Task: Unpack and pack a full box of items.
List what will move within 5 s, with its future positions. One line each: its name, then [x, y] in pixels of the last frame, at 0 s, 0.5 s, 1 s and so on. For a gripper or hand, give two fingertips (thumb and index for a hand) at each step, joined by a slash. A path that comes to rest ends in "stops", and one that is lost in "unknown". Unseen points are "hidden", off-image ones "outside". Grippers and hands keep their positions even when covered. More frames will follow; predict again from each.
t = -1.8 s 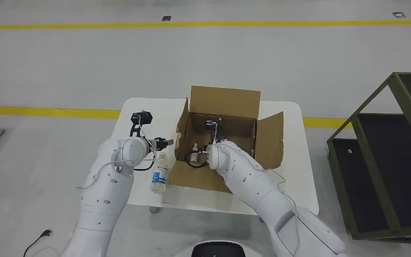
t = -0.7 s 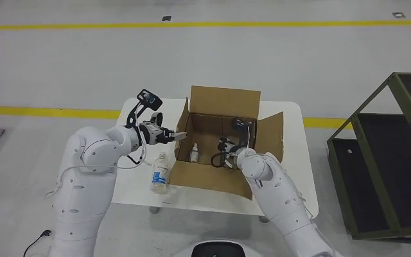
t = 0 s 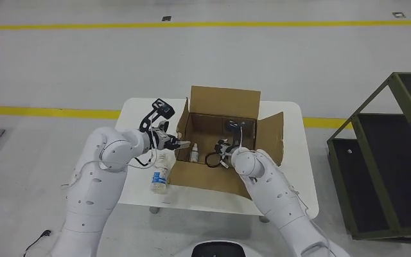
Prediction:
open cardboard box: [222, 142] [223, 143] [228, 148] [234, 158] [235, 160] [235, 162] [235, 163] [235, 163] [235, 163] [234, 161] [233, 160]
small white spray bottle: [195, 154] [195, 154] [202, 159] [220, 170] [223, 174] [227, 178] [228, 179] [229, 180] hidden hidden hidden
green-handled adjustable wrench: [223, 152] [224, 153] [228, 157] [231, 165] hidden hidden hidden hidden hidden hidden hidden
robot's left gripper: [166, 126]/[191, 145] [172, 136]/[189, 146] [181, 146]/[181, 146] [184, 158]/[184, 159] [179, 163]/[190, 165] [169, 159]/[194, 166] [154, 145]/[184, 153] stops
robot's right gripper: [215, 145]/[216, 145] [220, 143]/[220, 144] [221, 140]/[221, 140] [223, 143]/[223, 143] [220, 148]/[220, 148] [224, 158]/[225, 158] [223, 160]/[231, 160] [223, 170]/[240, 170] [219, 176]/[237, 176] [219, 180]/[234, 179] [219, 171]/[229, 171]

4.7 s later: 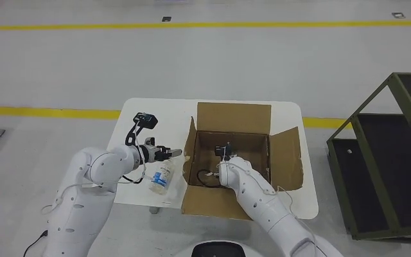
small white spray bottle: hidden hidden hidden [236, 145] hidden hidden hidden hidden [290, 194] stops
robot's right gripper: [220, 177]/[232, 176] [219, 165]/[229, 165] [232, 141]/[242, 144] [252, 112]/[262, 116] [323, 140]/[336, 145] [289, 175]/[301, 177] [286, 184]/[297, 185] [284, 186]/[296, 186] [282, 176]/[306, 178] [319, 131]/[320, 132] [248, 144]/[248, 144]

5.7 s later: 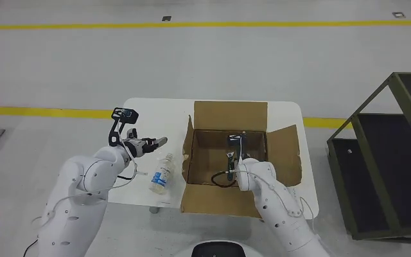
robot's right gripper: [231, 162]/[247, 160] [218, 162]/[249, 157] [220, 162]/[236, 159] [222, 163]/[236, 161] [223, 164]/[235, 163] [226, 163]/[231, 163] [224, 158]/[224, 158] [225, 156]/[225, 156] [228, 151]/[229, 151] [228, 150]/[229, 150] [222, 159]/[235, 157]

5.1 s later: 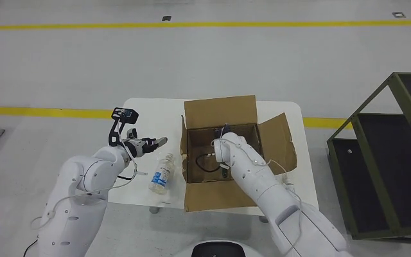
robot's right gripper: [222, 159]/[235, 157] [220, 162]/[233, 160] [220, 164]/[234, 162] [221, 165]/[233, 164] [222, 166]/[232, 165] [225, 163]/[226, 163] [224, 159]/[224, 159] [224, 159]/[224, 159] [223, 155]/[223, 155] stops

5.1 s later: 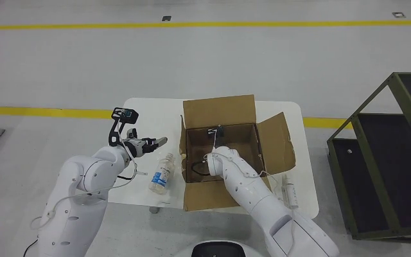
open cardboard box: [225, 153] [225, 153] [225, 152] [224, 150] [224, 149] [223, 148] [223, 148] [224, 148] [224, 148] [223, 148] [222, 144]
robot's left gripper: [134, 134]/[168, 140] [134, 134]/[168, 140] [129, 131]/[164, 135] [125, 129]/[160, 131] stops
robot's right gripper: [223, 153]/[223, 153] [225, 151]/[225, 151] [225, 151]/[225, 151] [225, 151]/[225, 151] [222, 149]/[225, 148] [216, 156]/[230, 154] [216, 158]/[229, 157] [216, 160]/[228, 159] [220, 161]/[224, 161] [219, 158]/[220, 158] [216, 149]/[217, 149]

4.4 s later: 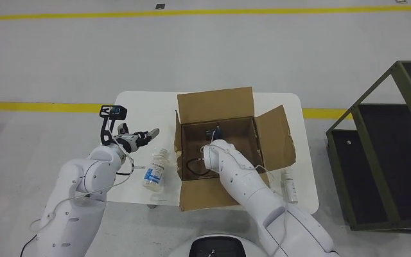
robot's right gripper: [220, 159]/[221, 159] [216, 151]/[217, 151] [222, 156]/[223, 156] [221, 154]/[223, 154] [225, 147]/[226, 146] [225, 147]/[225, 147] [229, 148]/[229, 148] [213, 145]/[243, 151] [212, 152]/[237, 156] [216, 155]/[232, 158] [216, 157]/[230, 159]

